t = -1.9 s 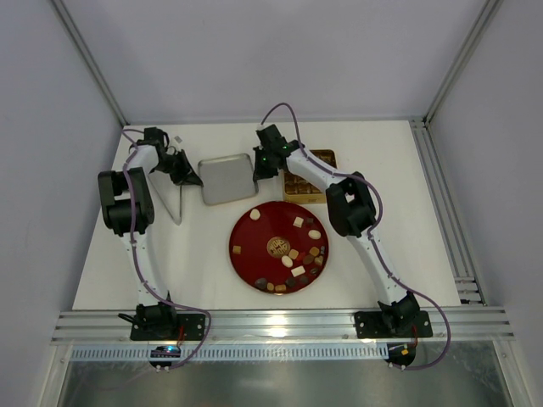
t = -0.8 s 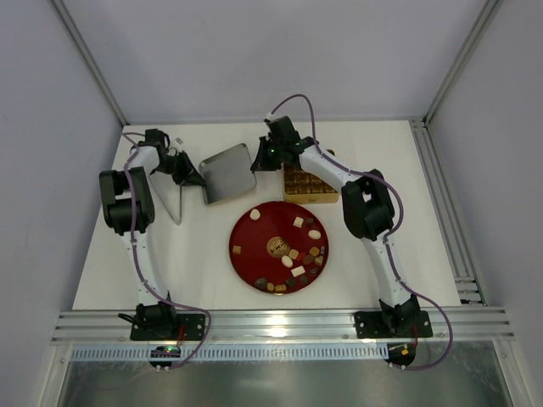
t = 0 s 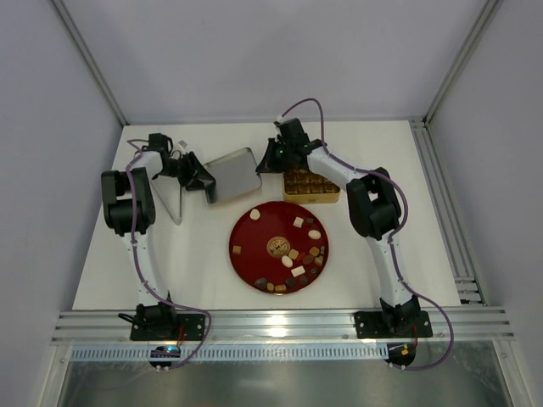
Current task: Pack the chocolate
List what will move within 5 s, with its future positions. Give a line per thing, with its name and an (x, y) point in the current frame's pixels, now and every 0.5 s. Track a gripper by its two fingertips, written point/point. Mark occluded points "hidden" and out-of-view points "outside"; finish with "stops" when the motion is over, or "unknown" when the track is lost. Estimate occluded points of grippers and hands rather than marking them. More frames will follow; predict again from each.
bear-print tin lid with silver underside: (232, 176) (236, 171) (237, 166) (241, 164) (243, 164) (243, 165) (246, 165) (247, 167) (248, 168) (250, 173) (256, 165)
robot's left gripper: (210, 186)/(215, 180) (217, 173)/(218, 172) (217, 167)/(217, 167) (220, 165)/(220, 165) (221, 165)/(221, 165) (221, 165)/(221, 165) (223, 168)/(223, 167) (224, 168)/(224, 168) (227, 171)/(227, 170) (226, 172)/(227, 169) (220, 156)/(227, 141)
robot's right gripper: (257, 170)/(257, 170) (264, 176)/(264, 176) (262, 169)/(265, 169) (258, 165)/(271, 167) (263, 166)/(281, 168) (262, 172)/(284, 163) (252, 216)/(266, 191) (251, 206)/(258, 182) (246, 188)/(251, 170) (247, 185)/(247, 183) (252, 179)/(252, 177)

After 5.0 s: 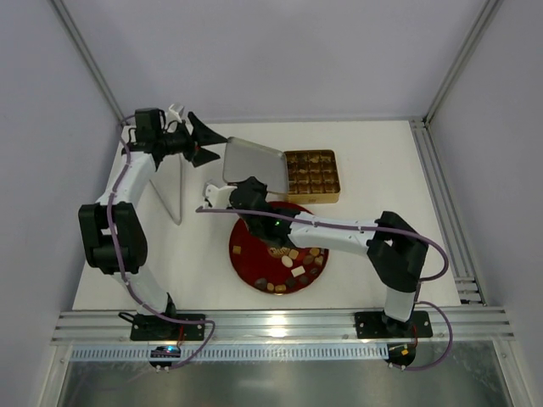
bear-print tin lid with silver underside: (255, 165) (268, 153) (306, 129) (306, 144) (305, 161) (312, 167) (304, 171) (305, 172) (308, 172) (311, 173) (314, 173)
robot's left gripper: (220, 156)/(227, 141) (199, 111)/(205, 96) (208, 126)/(216, 110) (248, 151)/(260, 140) (262, 163)/(274, 154) (270, 170)/(283, 161) (275, 174)/(288, 166) (278, 177)/(291, 169) (281, 173)/(294, 166) (283, 173)/(296, 165) (287, 174)/(299, 167)
robot's right gripper: (252, 179)/(252, 177) (266, 164)/(267, 162) (310, 126)/(311, 126) (313, 144)/(313, 145) (315, 154)/(315, 155) (321, 159)/(321, 160) (323, 162)/(324, 164) (328, 162)/(329, 165) (329, 163)/(333, 168) (336, 159)/(341, 164) (343, 156)/(351, 162)

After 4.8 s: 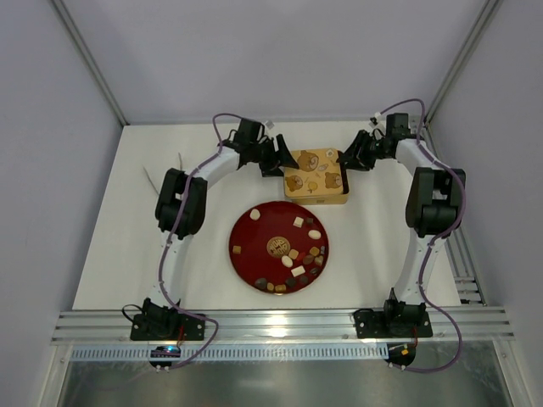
gold chocolate tin box: (319, 178) (319, 178) (319, 178) (319, 178) (314, 179) (309, 180) (305, 180) stops
robot's left gripper: (286, 174)/(298, 167) (288, 173)/(300, 166) (291, 173)/(304, 166) (293, 173)/(306, 166) (289, 172)/(303, 166) (285, 175)/(300, 170) (281, 175)/(298, 173) (279, 177)/(296, 176) (278, 179)/(295, 177) (278, 182)/(295, 178) (277, 185)/(293, 181)
robot's right gripper: (338, 161)/(344, 166) (350, 155)/(358, 159) (354, 168)/(358, 171) (349, 179)/(352, 180) (342, 185)/(345, 186) (337, 186)/(343, 188) (334, 185)/(342, 188) (331, 187)/(340, 190) (334, 186)/(345, 190) (338, 177)/(350, 184) (323, 163)/(336, 169)

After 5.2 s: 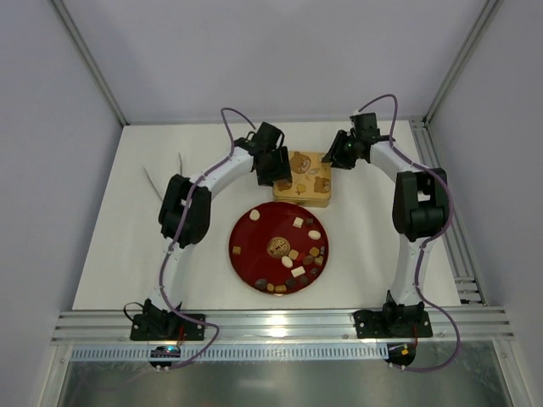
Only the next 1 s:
robot's left gripper: (276, 186)/(291, 182) (271, 186)/(286, 182) (262, 184)/(279, 180)
robot's right gripper: (322, 161)/(330, 165) (314, 153)/(321, 156) (313, 156)/(322, 160)

